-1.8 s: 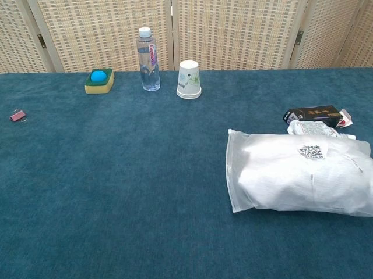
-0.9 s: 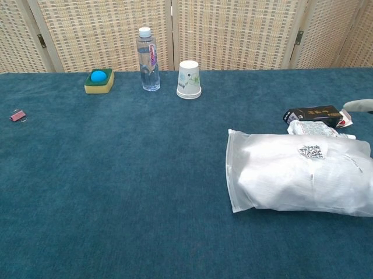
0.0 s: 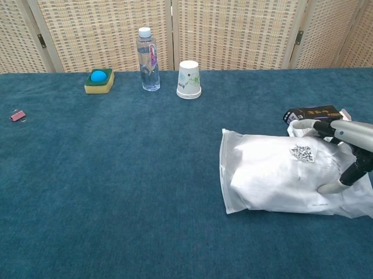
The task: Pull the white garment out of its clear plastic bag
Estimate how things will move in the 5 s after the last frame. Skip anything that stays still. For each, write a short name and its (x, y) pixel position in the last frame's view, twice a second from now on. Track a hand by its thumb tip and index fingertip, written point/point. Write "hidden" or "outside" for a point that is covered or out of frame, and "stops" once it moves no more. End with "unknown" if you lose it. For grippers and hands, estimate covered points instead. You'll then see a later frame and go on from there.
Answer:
clear plastic bag: (295, 174) (288, 142) (264, 101) (228, 76) (203, 60) (193, 57) (189, 58) (183, 54) (179, 53) (180, 55) (210, 73)
white garment: (293, 173) (283, 139) (256, 98) (220, 73) (197, 57) (189, 55) (186, 55) (180, 53) (175, 51) (175, 52) (187, 68)
left robot hand: outside outside (12, 47)/(0, 0) (42, 57)/(37, 0) (73, 77)/(88, 18) (85, 71)/(109, 16) (97, 68)/(123, 15) (102, 71)/(127, 26) (103, 64)/(117, 26) (105, 60)/(108, 34) (84, 59)/(85, 41)
right robot hand: (318, 190)/(293, 126) (309, 156)/(295, 107) (289, 118)/(280, 65) (263, 95)/(250, 34) (244, 82)/(231, 14) (236, 79)/(223, 10) (230, 79)/(218, 10) (222, 75)/(211, 6) (220, 75)/(209, 5) (221, 76)/(210, 7) (248, 91)/(234, 30)

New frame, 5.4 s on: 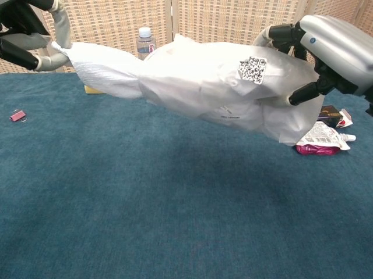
clear plastic bag: (234, 88) (197, 148) (188, 161) (188, 162) (192, 160) (205, 153) (227, 143) (254, 136) (284, 127) (305, 117) (319, 106)
white garment: (197, 81) (170, 141) (162, 156) (162, 157) (163, 156) (168, 147) (178, 135) (183, 128) (176, 123) (164, 118) (151, 115)
left robot hand: (67, 57)/(66, 47) (78, 87)/(79, 77) (81, 111)/(85, 101) (80, 115)/(84, 105) (75, 118)/(79, 108) (57, 116)/(59, 108) (41, 109)/(40, 102) (36, 104)/(32, 97) (31, 99)/(27, 92) (20, 91)/(16, 83) (3, 81)/(1, 73)
right robot hand: (269, 102)/(254, 48) (264, 115)/(244, 52) (271, 131)/(254, 91) (264, 157)/(250, 128) (255, 159)/(243, 133) (267, 151)/(254, 129) (290, 145)/(277, 122) (319, 135)/(305, 113) (350, 117)/(337, 101) (369, 104)/(359, 88) (372, 93)/(372, 76)

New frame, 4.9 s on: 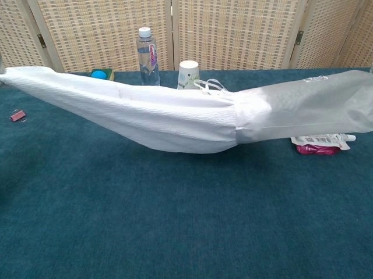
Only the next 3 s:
clear plastic bag: (317, 108) (327, 102) (315, 119) (325, 131) (326, 141) stops
white garment: (152, 113) (145, 123) (140, 130) (151, 147) (154, 151) stops
left robot hand: (4, 80)/(1, 72) (0, 88)/(1, 75) (0, 96)/(8, 48) outside outside outside outside

